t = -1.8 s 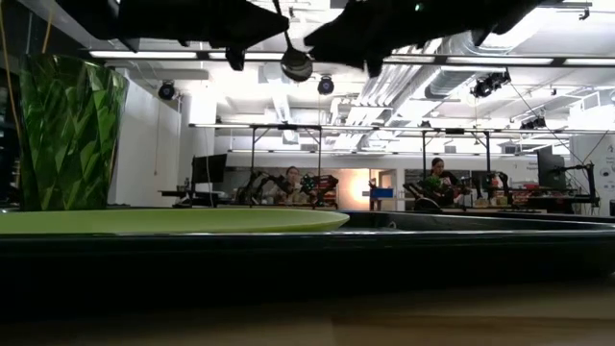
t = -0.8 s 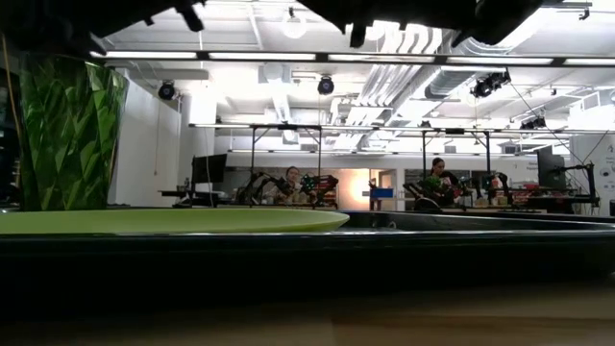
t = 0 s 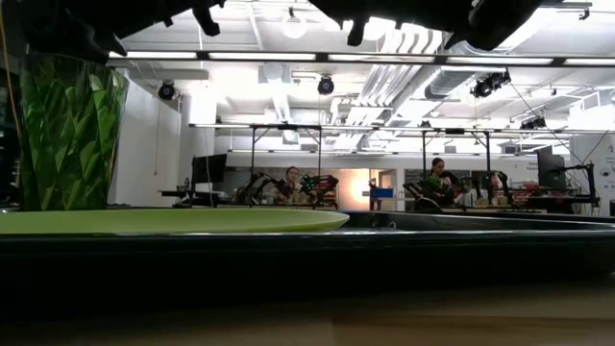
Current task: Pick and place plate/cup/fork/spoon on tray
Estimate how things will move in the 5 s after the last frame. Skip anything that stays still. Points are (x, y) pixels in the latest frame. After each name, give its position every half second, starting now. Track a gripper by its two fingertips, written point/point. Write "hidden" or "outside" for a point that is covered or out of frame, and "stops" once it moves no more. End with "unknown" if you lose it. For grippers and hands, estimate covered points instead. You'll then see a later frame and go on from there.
metal spoon: hidden hidden hidden hidden hidden hidden (313, 101) (307, 95) (306, 97) (278, 94) (272, 39)
robot's left gripper: outside outside outside outside (257, 1)/outside (258, 51)/(262, 40) (278, 112)/(280, 106) (276, 125)/(275, 118) (267, 126)/(267, 125) (241, 118)/(241, 118) (248, 64)/(248, 64)
robot's right gripper: outside outside outside outside (326, 5)/(326, 5) (370, 65)/(370, 65) (352, 87)/(352, 87) (345, 81)/(345, 81) (344, 79)/(344, 80) (352, 86)/(359, 86) (355, 97)/(366, 93)

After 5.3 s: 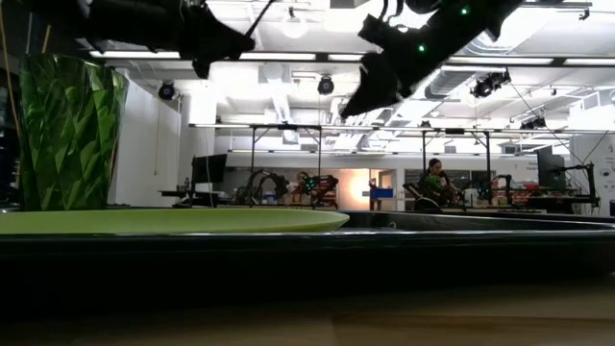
metal spoon: (268, 6) (273, 15) (274, 6) (303, 24) (324, 35) (330, 37) (332, 46) (353, 58) (384, 94) (397, 152) (390, 198)
robot's left gripper: (253, 46)/(253, 46) (263, 50)/(263, 50) (265, 44)/(265, 43) (289, 59)/(289, 59) (320, 72)/(320, 72) (321, 76)/(321, 76) (321, 78)/(321, 77) (294, 83)/(295, 73) (261, 29)/(259, 13) stops
robot's right gripper: (342, 117)/(352, 116) (317, 83)/(325, 88) (320, 82)/(326, 86) (340, 34)/(344, 49) (334, 24)/(339, 38) (337, 2)/(341, 18) (340, 17)/(340, 18) (359, 23)/(359, 24) (367, 62)/(367, 62) (352, 118)/(352, 118) (358, 184)/(358, 184)

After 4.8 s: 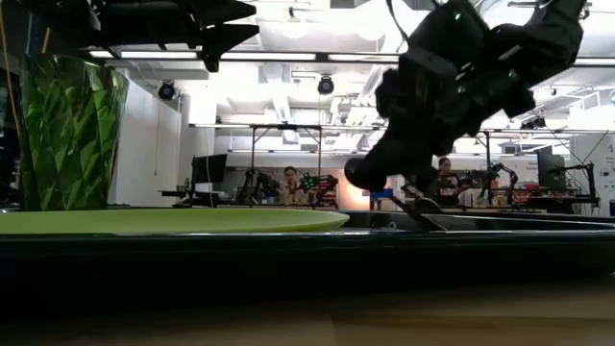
metal spoon: (390, 194) (390, 205) (393, 215) (392, 223) (392, 229) stops
robot's left gripper: (258, 28)/(255, 12) (258, 28)/(255, 12) (258, 28)/(256, 12) (258, 28)/(256, 12) (257, 28)/(255, 12) (208, 4)/outside outside (183, 42)/(171, 20) (158, 27)/(154, 23) (163, 57)/(163, 57) (157, 69)/(157, 69)
robot's right gripper: (357, 173)/(357, 173) (359, 190)/(359, 190) (362, 195)/(364, 201) (359, 195)/(361, 200) (316, 126)/(319, 132) (307, 55)/(310, 61) (337, 29)/(339, 36) stops

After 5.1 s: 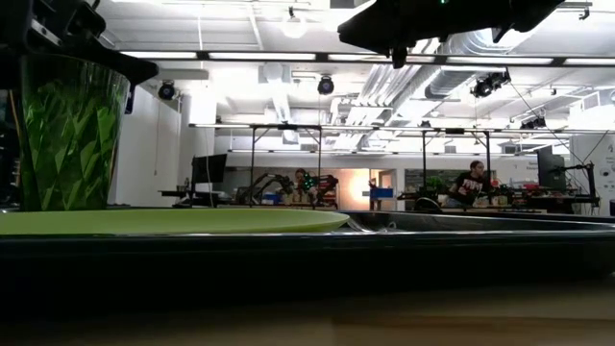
robot's right gripper: (337, 29)/(338, 36) (337, 28)/(338, 36) (337, 29)/(338, 37) (337, 30)/(338, 37) (339, 32)/(341, 40) (405, 24)/(403, 33) (458, 34)/(454, 44) (473, 44)/(468, 54) (471, 76)/(467, 83) (476, 99)/(470, 104) (476, 99)/(470, 105)

